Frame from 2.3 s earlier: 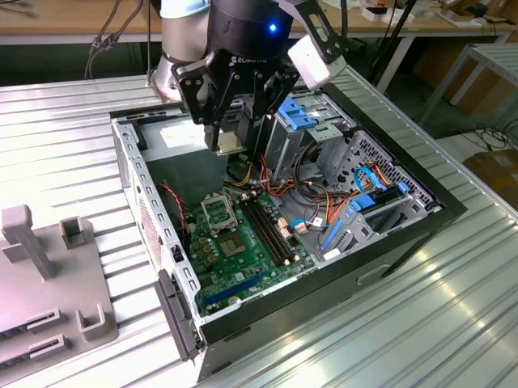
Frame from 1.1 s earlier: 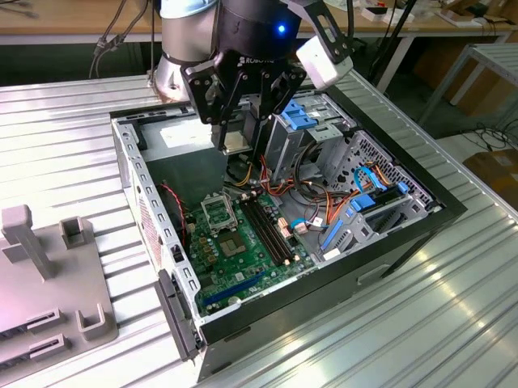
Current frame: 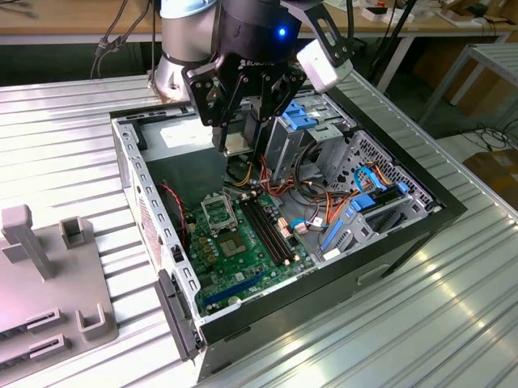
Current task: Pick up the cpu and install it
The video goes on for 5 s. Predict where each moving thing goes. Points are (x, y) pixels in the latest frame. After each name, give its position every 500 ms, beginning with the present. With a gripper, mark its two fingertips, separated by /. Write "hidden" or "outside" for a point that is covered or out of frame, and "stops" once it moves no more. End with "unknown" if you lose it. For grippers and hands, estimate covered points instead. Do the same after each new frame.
silver square CPU: (236, 144) (236, 144) (236, 144) (238, 146) (242, 150) (243, 155) (243, 159) (243, 161) (243, 163) (242, 165) (242, 167)
gripper: (247, 142)/(220, 147) (247, 142)/(220, 147) (247, 142)/(220, 147) (247, 142)/(220, 147) (252, 147)/(226, 152) (252, 152)/(228, 158) (252, 158)/(229, 165) (251, 161)/(228, 168) stops

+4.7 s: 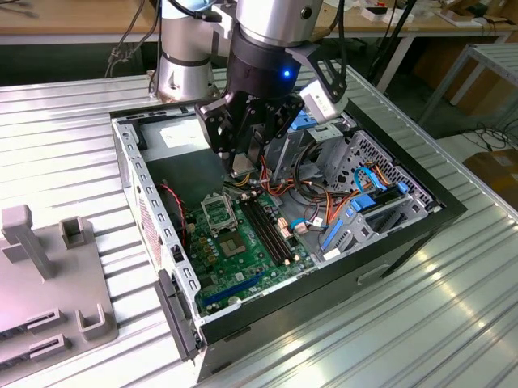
silver square CPU: (242, 166) (242, 168) (241, 170) (241, 173) (241, 175) (240, 178) (240, 180) (240, 184) (239, 189) (238, 195) (239, 201)
gripper: (251, 162)/(227, 168) (250, 165)/(227, 171) (249, 172)/(226, 178) (249, 174)/(226, 180) (249, 174)/(226, 180) (249, 175)/(226, 180) (248, 179)/(225, 185) (249, 184)/(226, 189) (248, 188)/(225, 192) (247, 193)/(225, 198) (247, 200)/(225, 205)

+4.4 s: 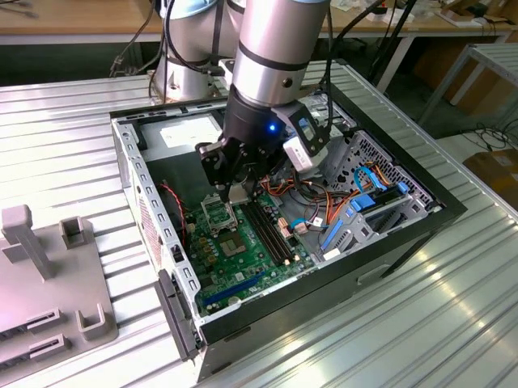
silver square CPU: (238, 194) (239, 200) (239, 206) (239, 212) (238, 219) (238, 225) (237, 231) (236, 235) (236, 236) stops
gripper: (247, 192)/(225, 196) (248, 200)/(225, 204) (247, 203)/(225, 209) (248, 210)/(227, 217) (247, 216)/(226, 222) (244, 221)/(223, 227) (244, 229)/(224, 236) (244, 233)/(224, 240) stops

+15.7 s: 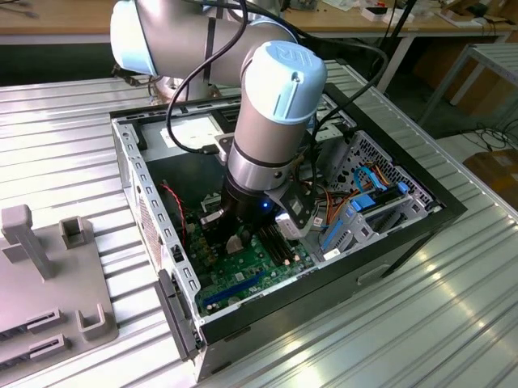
gripper: (244, 242)/(220, 251) (245, 239)/(221, 247) (246, 237)/(222, 245) (244, 238)/(224, 244) (237, 240)/(230, 243) (234, 241)/(234, 241) (234, 241)/(234, 241) (234, 241)/(234, 241) (234, 241)/(234, 241) (236, 234)/(236, 234) (238, 227)/(238, 227)

